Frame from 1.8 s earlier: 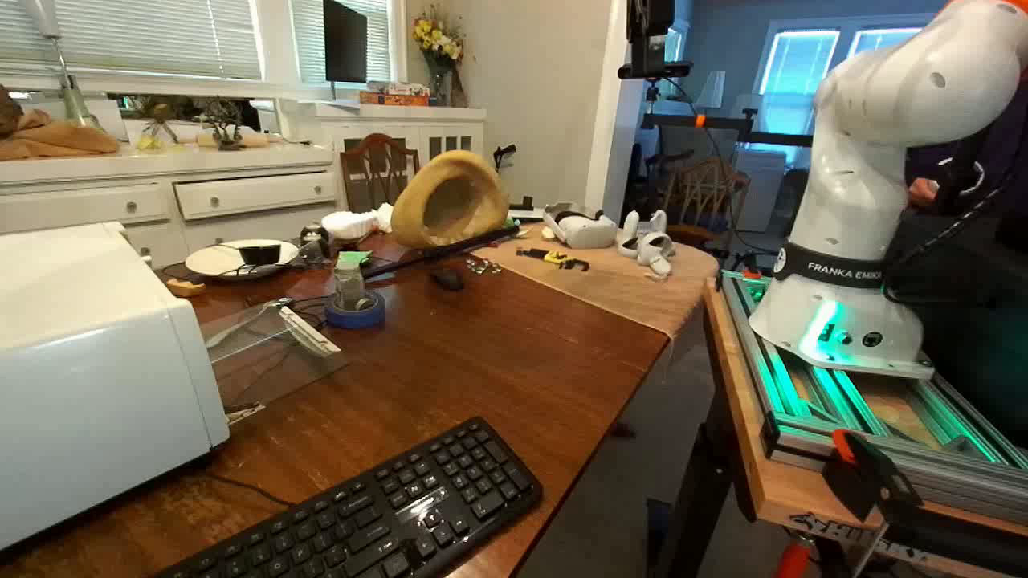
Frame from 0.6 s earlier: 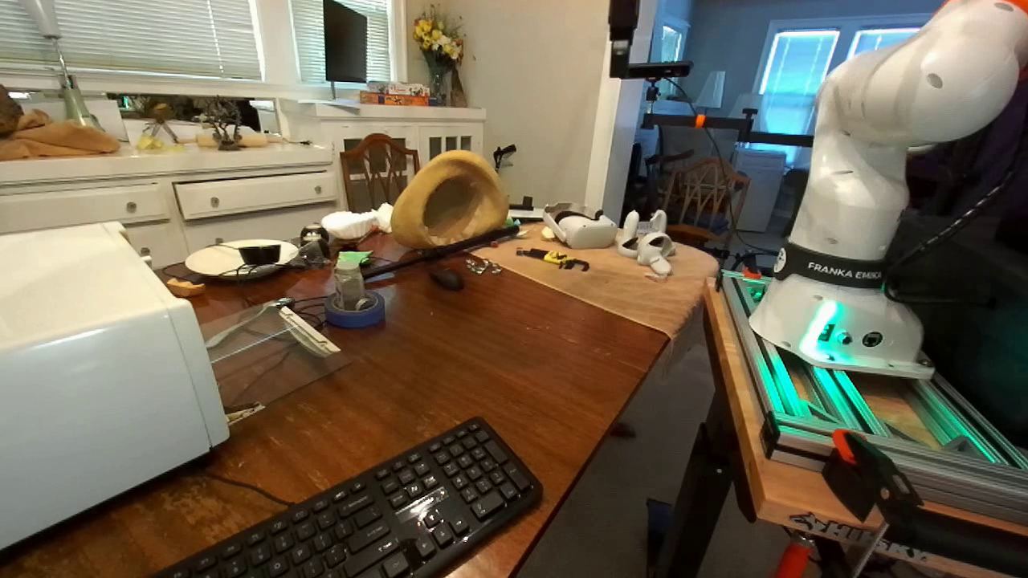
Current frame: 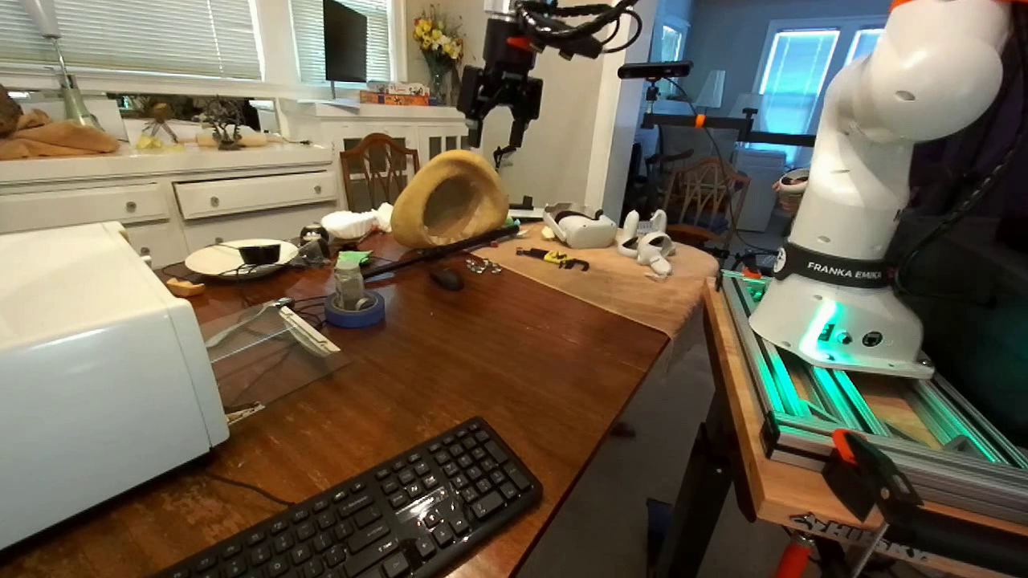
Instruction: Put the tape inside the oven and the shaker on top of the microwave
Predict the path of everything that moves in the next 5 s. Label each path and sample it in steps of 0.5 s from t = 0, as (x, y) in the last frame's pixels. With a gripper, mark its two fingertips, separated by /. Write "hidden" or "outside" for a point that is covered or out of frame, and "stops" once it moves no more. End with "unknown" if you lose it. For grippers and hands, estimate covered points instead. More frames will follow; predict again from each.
gripper: (513, 147)/(475, 148) (482, 188)/(439, 191) (475, 202)/(431, 204) (457, 246)/(412, 249) (437, 239)/(393, 241) (429, 250)/(386, 251) (431, 274)/(391, 277) (419, 285)/(378, 288) (411, 284)/(371, 286) (410, 297)/(373, 300) (397, 307)/(379, 308)

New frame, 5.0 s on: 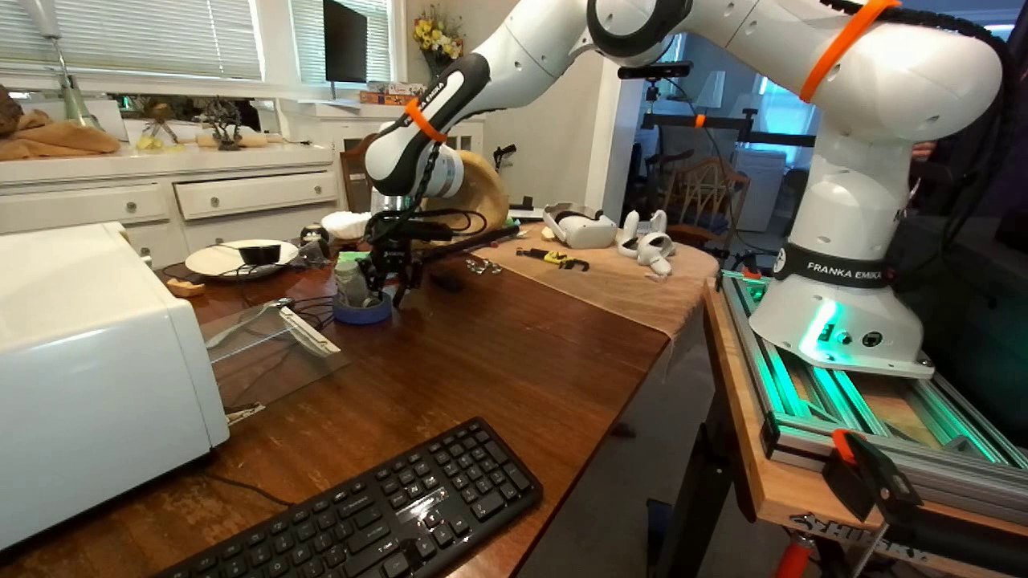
blue tape roll: (361, 307) (363, 306) (364, 304) (363, 301) (357, 291) (350, 280) (346, 272) (343, 264) (339, 256) (348, 236) (344, 232)
glass spice shaker: (352, 287) (352, 287) (353, 286) (352, 284) (347, 274) (342, 264) (342, 270) (344, 280) (347, 291) stops
small gray cap: (344, 267) (343, 267) (341, 268) (340, 266) (335, 257) (330, 248) (349, 263) (373, 285) (397, 307) stops
gripper: (397, 307)/(379, 308) (390, 306)/(381, 307) (392, 305)/(382, 306) (395, 304)/(385, 306) (394, 301)/(384, 303) (380, 285)/(370, 286) (376, 276)/(366, 276) (365, 268)/(354, 268) (370, 266)/(360, 266) (385, 245)/(374, 245) (364, 236)/(353, 236)

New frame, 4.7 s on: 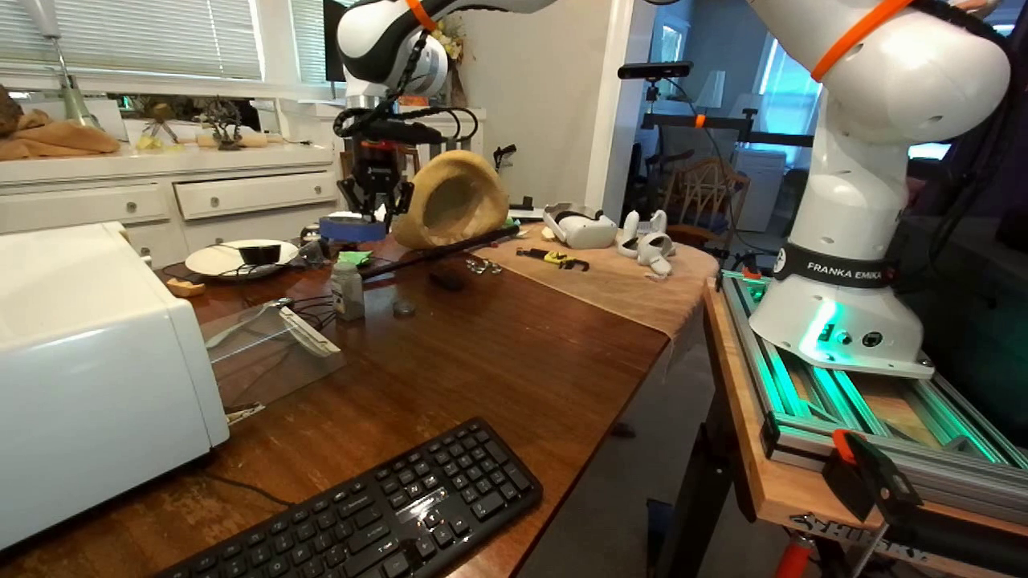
blue tape roll: (352, 228) (340, 235) (328, 242) (275, 280) (217, 323) (189, 331) hidden hidden hidden hidden hidden
gripper: (386, 235)/(375, 236) (359, 250)/(349, 249) (360, 257)/(349, 256) (321, 293)/(308, 293) (254, 334)/(237, 333) (215, 340)/(195, 338) (232, 345)/(177, 339) (252, 292)/(180, 278) (299, 233)/(238, 233) (360, 238)/(312, 255) (390, 259)/(347, 278)

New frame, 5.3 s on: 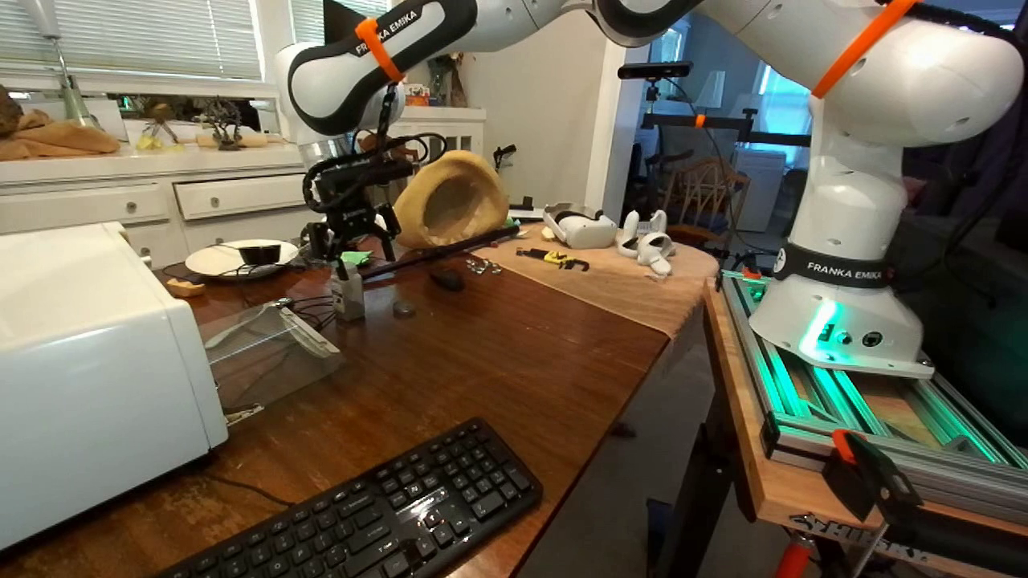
glass spice shaker: (347, 291) (347, 291) (347, 291) (347, 291) (347, 291) (347, 291) (342, 265) (359, 229) (353, 221) (312, 229) (268, 231)
gripper: (390, 261)/(348, 278) (391, 277)/(351, 296) (374, 274)/(331, 291) (363, 273)/(322, 288) (367, 286)/(329, 303) (359, 294)/(336, 305) (354, 275)/(329, 283) (371, 227)/(345, 230) (403, 231)/(379, 234) (372, 249)/(345, 254) (283, 241)/(246, 245)

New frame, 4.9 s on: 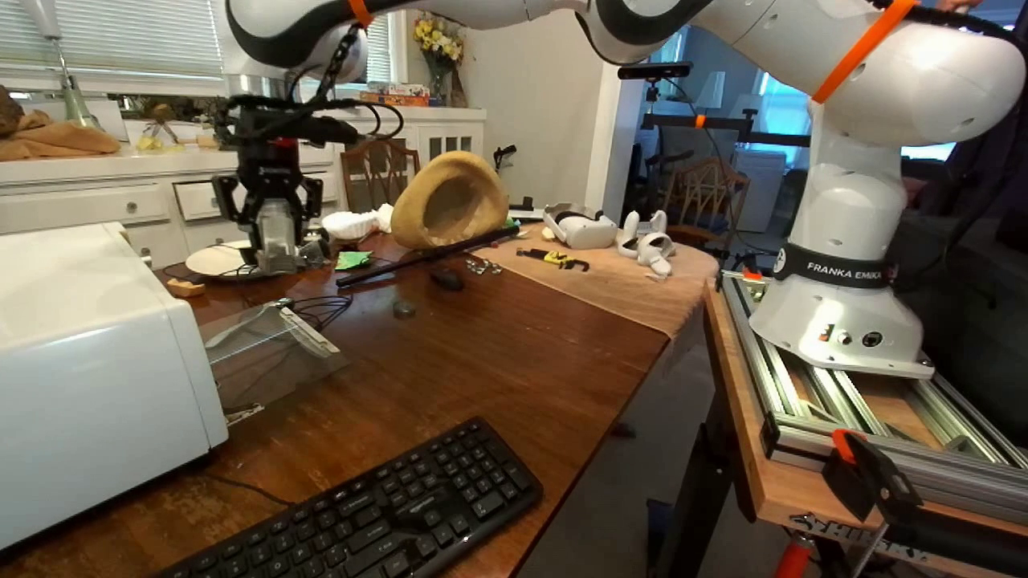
glass spice shaker: (276, 236) (211, 201) (159, 178) (117, 164) (114, 185) (111, 207) (113, 226) (125, 237) (128, 239) (132, 243) (172, 298)
gripper: (299, 246)/(264, 250) (205, 205)/(157, 205) (209, 205)/(162, 205) (135, 172)/(82, 177) (102, 187)/(58, 202) (127, 211)/(88, 228) (133, 229)/(95, 247) (147, 239)/(112, 258) (150, 242)/(115, 261) (152, 247)/(118, 267) (155, 247)/(122, 267)

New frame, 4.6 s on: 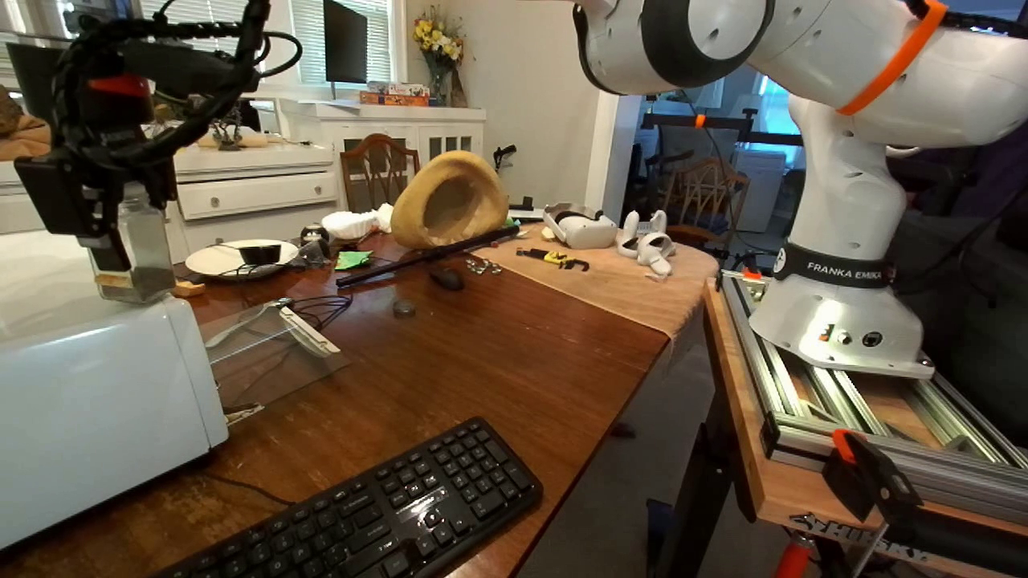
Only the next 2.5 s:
glass spice shaker: (133, 244) (182, 312) (231, 380) (276, 446) (273, 464) (273, 464)
gripper: (153, 246)/(119, 267) (156, 247)/(122, 268) (163, 232)/(106, 266) (157, 241)/(118, 264) (145, 250)/(140, 252) (174, 218)/(142, 233)

